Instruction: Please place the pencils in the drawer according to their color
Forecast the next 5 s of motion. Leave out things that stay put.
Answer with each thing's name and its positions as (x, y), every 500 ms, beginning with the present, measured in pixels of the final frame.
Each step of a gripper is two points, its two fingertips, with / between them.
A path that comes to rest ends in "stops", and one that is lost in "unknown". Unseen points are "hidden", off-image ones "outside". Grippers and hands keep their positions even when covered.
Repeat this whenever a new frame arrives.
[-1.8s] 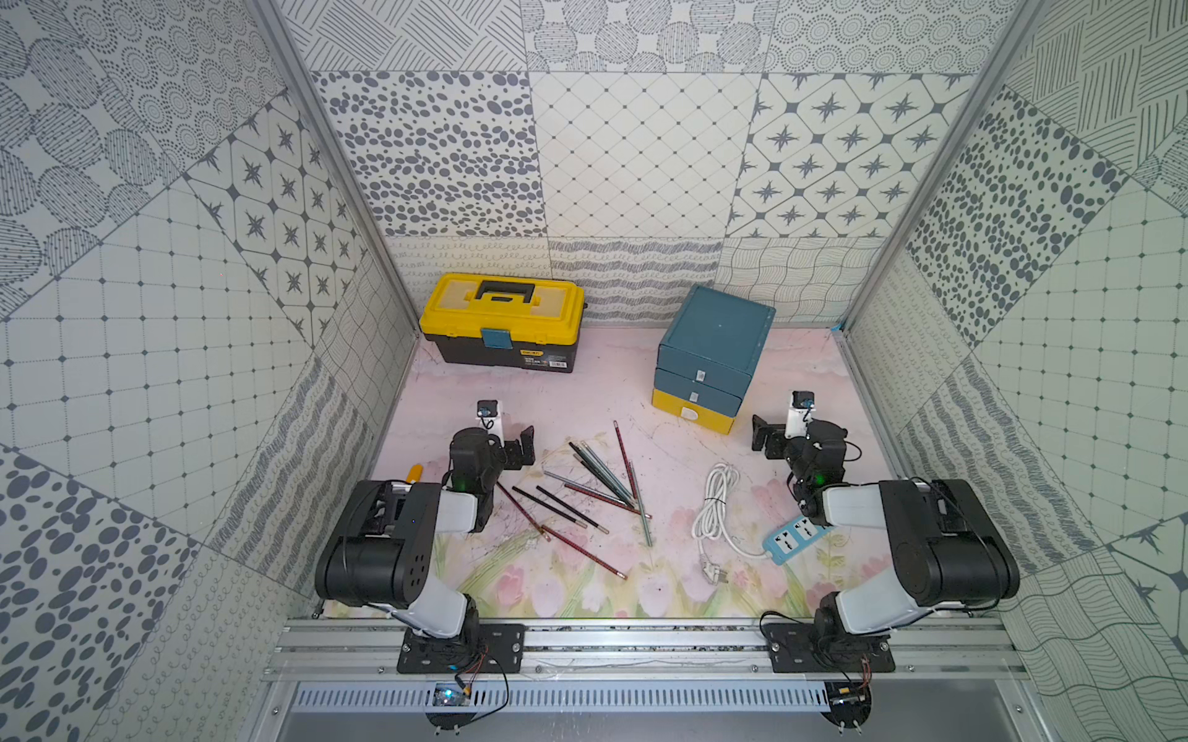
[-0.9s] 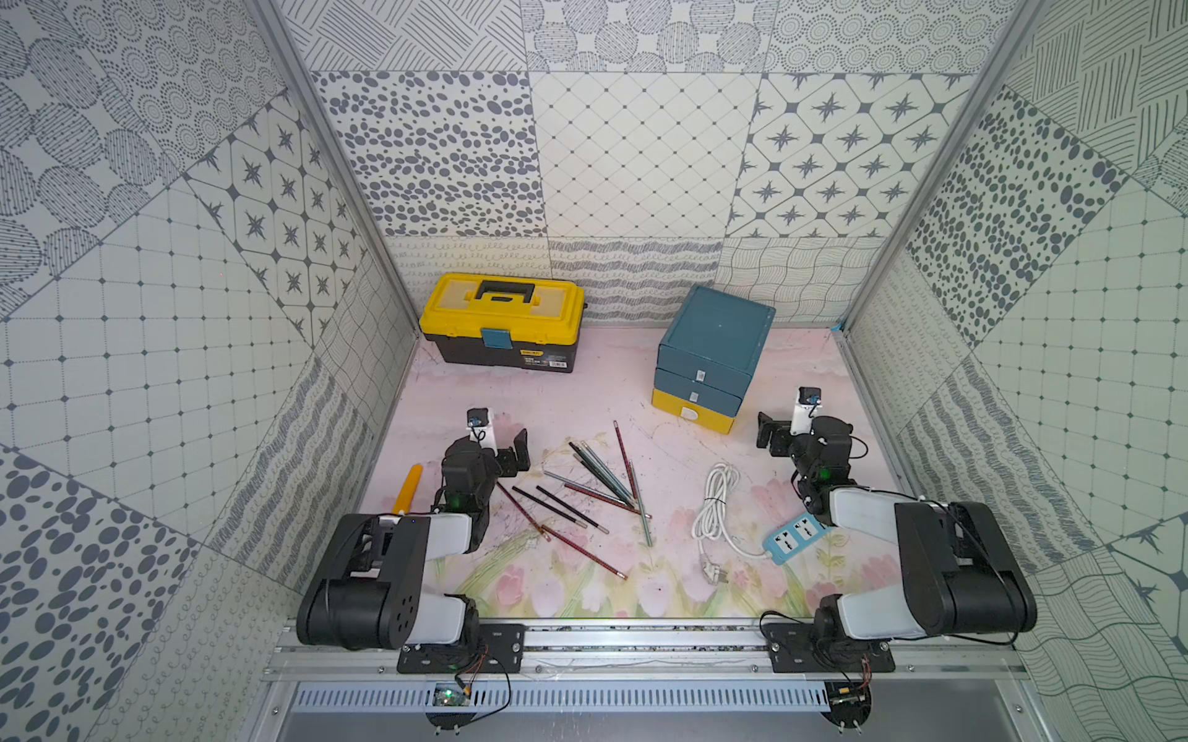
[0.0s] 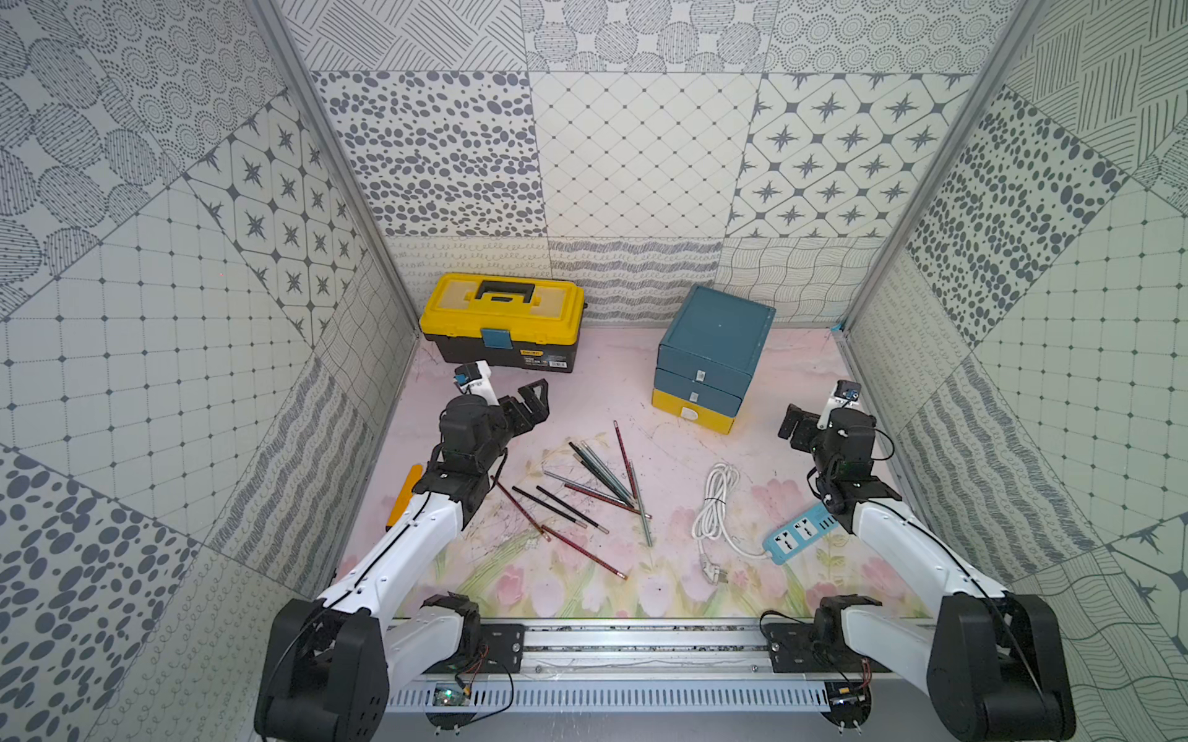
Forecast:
teal drawer: (713, 349) (713, 349) (713, 349) (713, 349) (713, 349) (713, 349) (713, 349) (709, 355) (698, 373) (688, 388) (685, 391)
left gripper: (544, 382)/(546, 408) (610, 386)/(608, 407) (676, 391)/(671, 406) (704, 378)/(697, 391) (710, 373)/(704, 382) (708, 372)/(703, 378) (703, 371)/(701, 376) (696, 379)/(693, 383) (682, 397)/(679, 402) (669, 415)/(665, 420) (665, 417)/(660, 430)

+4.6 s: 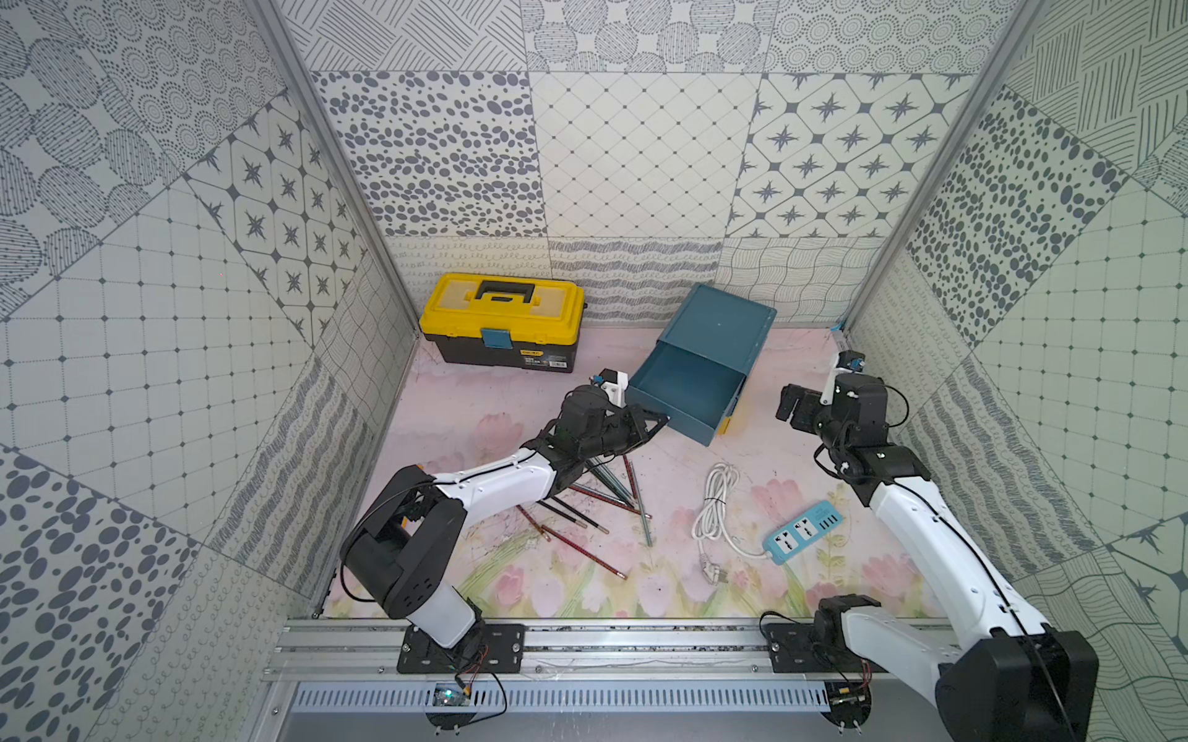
red pencil: (520, 508) (520, 508) (520, 508) (520, 508) (520, 508) (520, 508) (520, 508) (520, 509) (520, 508) (516, 479) (548, 417)
left gripper: (666, 417)/(663, 423) (665, 417)/(659, 432) (614, 419)/(609, 441) (550, 487)/(525, 502) (530, 509)/(506, 524) (531, 507)/(508, 521) (527, 503)/(507, 518) (525, 505)/(510, 516) (520, 504)/(515, 508) (519, 477)/(513, 481) (552, 419)/(547, 425)

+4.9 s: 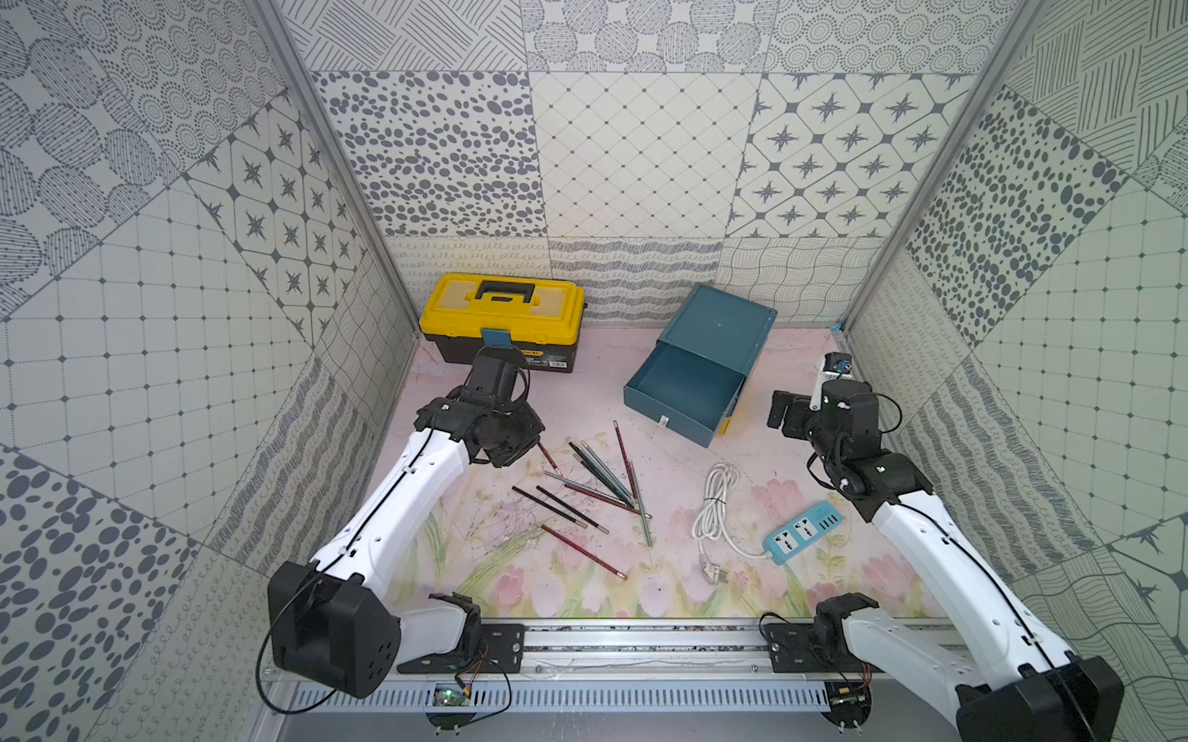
red pencil: (533, 434) (607, 351) (676, 347) (683, 363) (684, 376) (676, 383) (672, 388) hidden (670, 388) stops
left gripper: (537, 434)/(531, 440) (616, 360)/(611, 365) (678, 345)/(672, 351) (685, 361)/(679, 367) (687, 371)/(679, 379) (683, 371)/(670, 386) (645, 384)/(628, 406) (556, 418)/(535, 446) (502, 450)/(480, 483) (501, 459)/(479, 496) (503, 462)/(480, 499)
right gripper: (774, 391)/(767, 425) (778, 391)/(770, 425) (778, 393)/(770, 427) (778, 394)/(770, 428) (778, 395)/(771, 429) (778, 395)/(772, 430) (746, 404)/(739, 436) (668, 425)/(655, 449) (619, 474)/(600, 491) (610, 515)/(591, 530) (601, 533)/(583, 548)

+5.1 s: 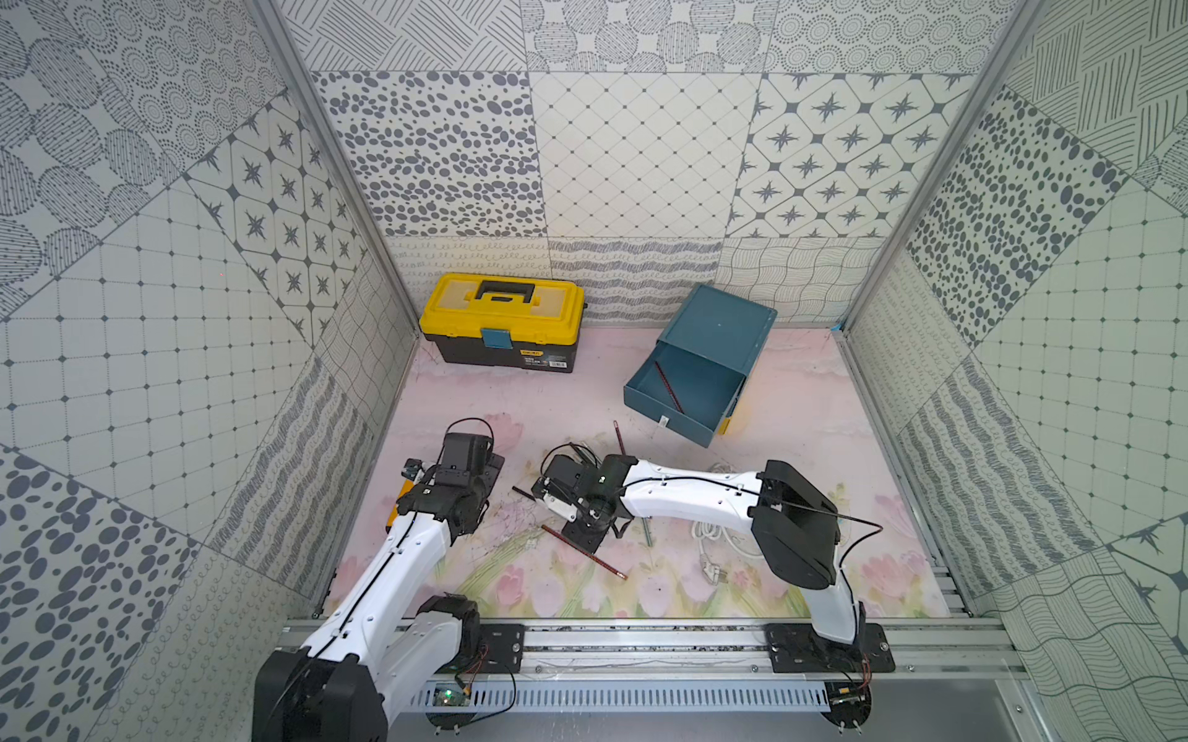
red pencil: (583, 551) (583, 551) (583, 551) (585, 549) (595, 532) (604, 490) (633, 407) (671, 365) (685, 375) (686, 387) (682, 390)
right gripper: (600, 536)/(581, 551) (598, 547)/(581, 562) (596, 547)/(581, 562) (592, 549)/(585, 558) (595, 529)/(590, 535) (602, 485)/(597, 491) (636, 408)/(631, 414) (677, 369)/(672, 375) (691, 378)/(685, 384) (691, 387)/(685, 393) (692, 390)/(682, 398)

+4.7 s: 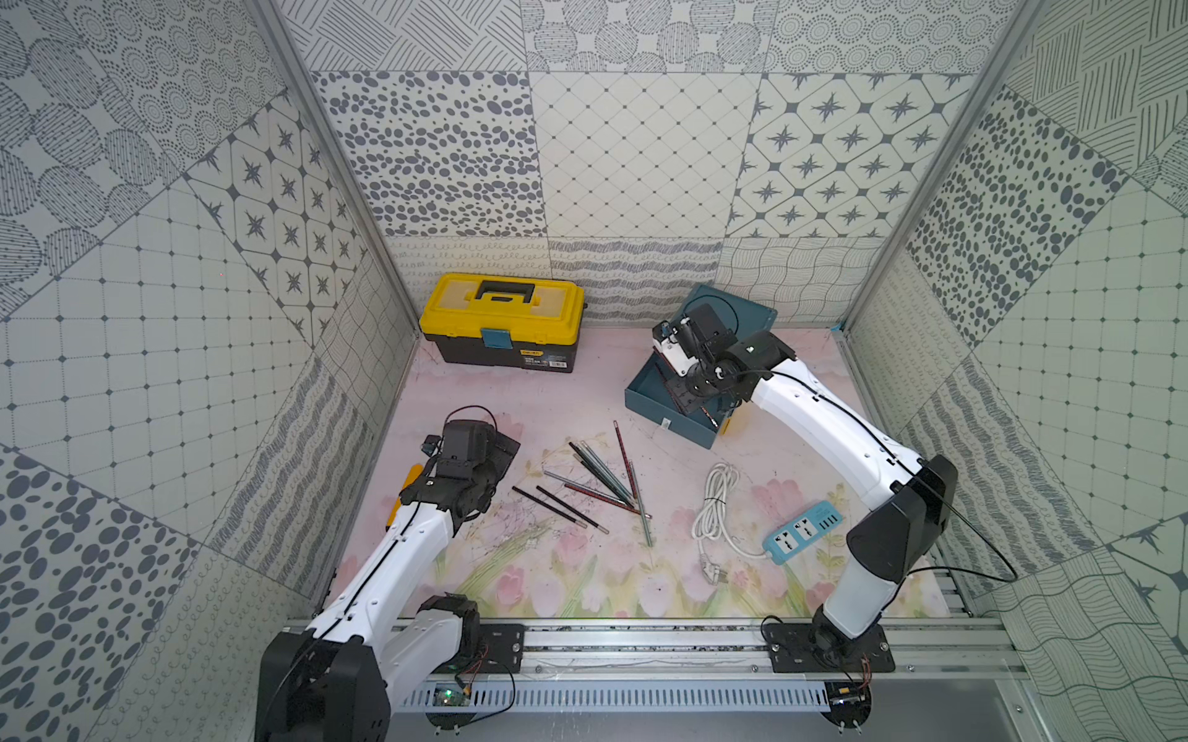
right gripper: (691, 390)/(685, 395) (693, 390)/(680, 400) (694, 390)/(677, 403) (669, 404)/(651, 419) (625, 445)/(607, 459) (598, 488)/(582, 501) (598, 496)/(585, 509) stops

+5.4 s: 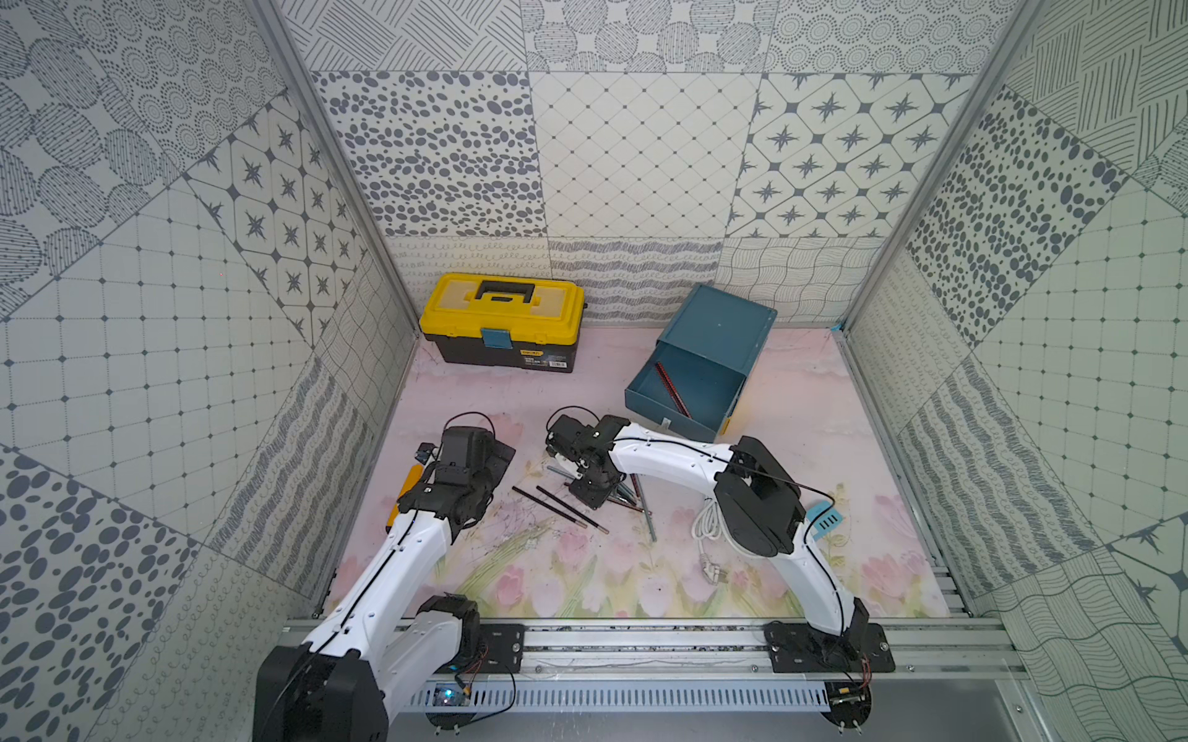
red pencil: (605, 499) (605, 500) (609, 512) (609, 514) (611, 516) (619, 504) (644, 444) (668, 384) (680, 370) (685, 388) (681, 391)
right gripper: (600, 492)/(592, 503) (602, 496)/(594, 507) (606, 505)/(596, 514) (612, 509)/(598, 518) (611, 512)/(602, 521) (618, 502)/(612, 508) (644, 444)/(639, 449) (671, 385)/(665, 391) (684, 371)/(678, 377) (689, 388)/(683, 393) (696, 391)/(679, 403)

